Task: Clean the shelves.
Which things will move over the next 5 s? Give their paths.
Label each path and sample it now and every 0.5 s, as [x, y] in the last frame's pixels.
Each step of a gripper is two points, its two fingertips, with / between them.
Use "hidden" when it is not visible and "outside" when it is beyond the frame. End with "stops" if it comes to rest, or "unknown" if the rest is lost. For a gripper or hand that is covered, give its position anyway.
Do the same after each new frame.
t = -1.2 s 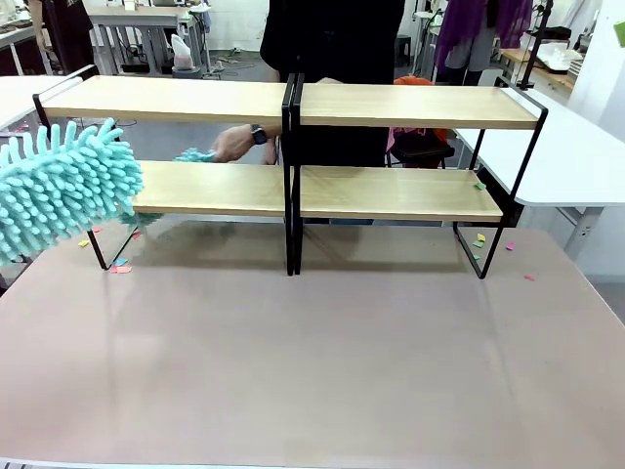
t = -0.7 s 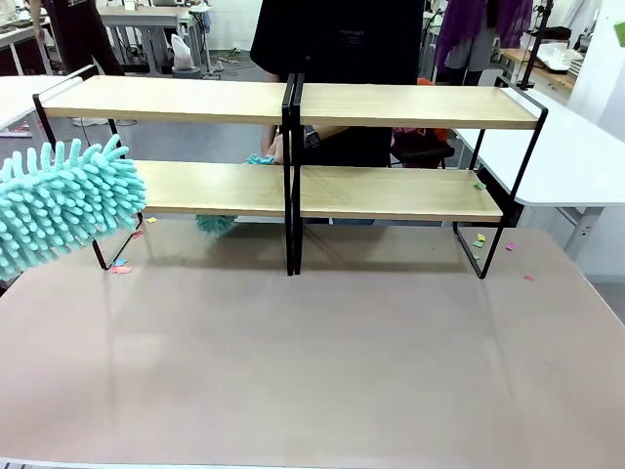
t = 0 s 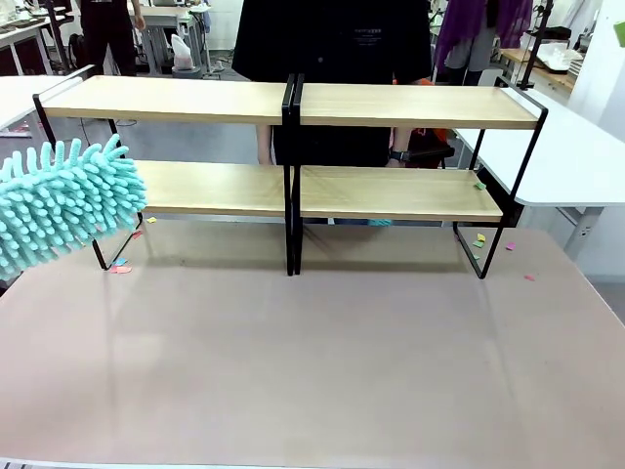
teal microfiber duster: [29, 214] [38, 222] [47, 229] [80, 266] [135, 304] [150, 333] [150, 343] [154, 356] [160, 370] stops
teal microfiber duster: [383, 202] [390, 206] [397, 210] [403, 213] [403, 215] [404, 215] [401, 215] stops
left gripper: outside outside outside outside [3, 340]/[12, 319] [17, 346]/[27, 326] [28, 337]/[40, 321] [25, 321]/[41, 304] [19, 313]/[37, 293] outside outside
right gripper: [616, 35]/[623, 45] [606, 43]/[614, 50] [596, 50]/[604, 55] [531, 113]/[538, 117] [535, 189]/[559, 215] [529, 199]/[559, 227] [524, 197]/[555, 224] stops

